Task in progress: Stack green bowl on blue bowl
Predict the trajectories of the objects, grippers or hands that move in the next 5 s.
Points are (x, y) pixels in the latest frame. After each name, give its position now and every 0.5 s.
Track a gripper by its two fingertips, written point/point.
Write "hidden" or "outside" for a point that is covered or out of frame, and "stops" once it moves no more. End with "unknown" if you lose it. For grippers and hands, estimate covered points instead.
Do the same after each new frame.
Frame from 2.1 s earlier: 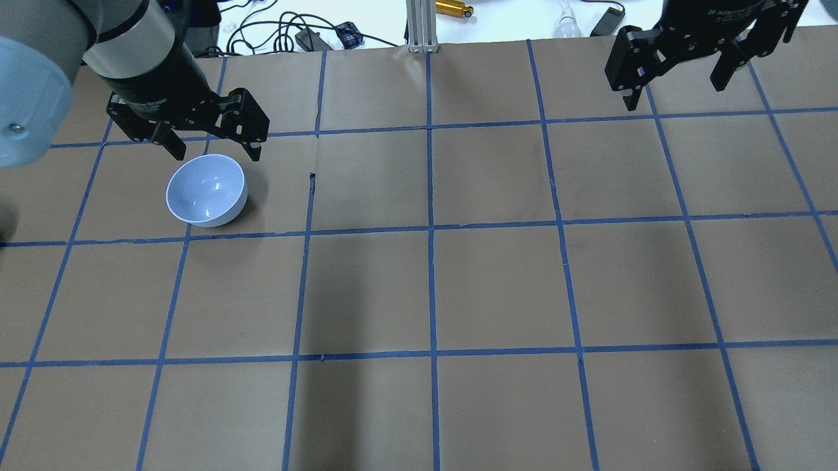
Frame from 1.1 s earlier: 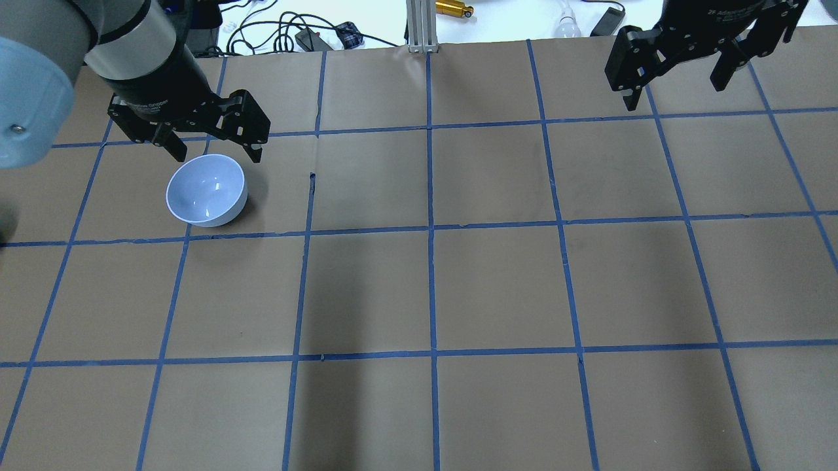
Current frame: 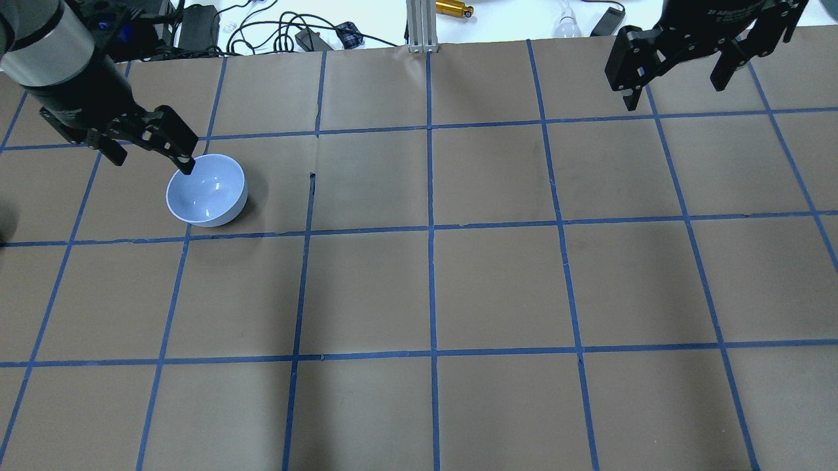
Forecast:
robot's left gripper: (127, 160)/(190, 168) (43, 175)/(96, 190) outside/(1, 229) outside outside outside outside outside outside outside outside

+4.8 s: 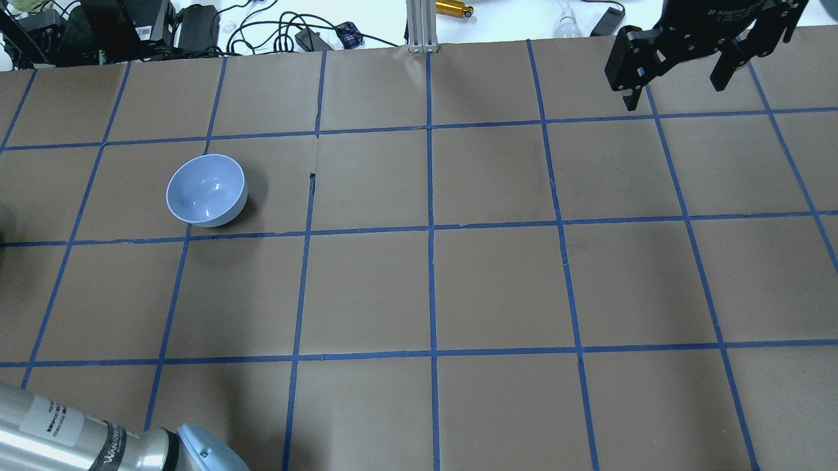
green bowl: hidden hidden hidden hidden hidden hidden (4, 165) (77, 119) (163, 122) (187, 149) (198, 176)
robot's left gripper: outside outside outside outside outside outside outside (55, 155)/(54, 157) (151, 161)/(150, 164) (176, 187)/(176, 189) (181, 191)/(180, 195)

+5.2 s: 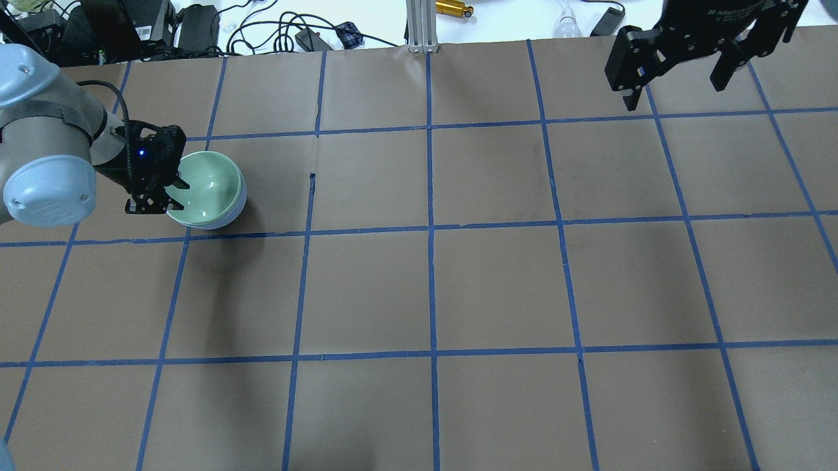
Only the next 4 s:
robot's left gripper: (186, 189)/(181, 206) (182, 171)/(173, 217) (178, 146)/(183, 194) (194, 131)/(219, 172) (200, 135)/(248, 166) (196, 149)/(259, 162) (188, 163)/(256, 163) stops

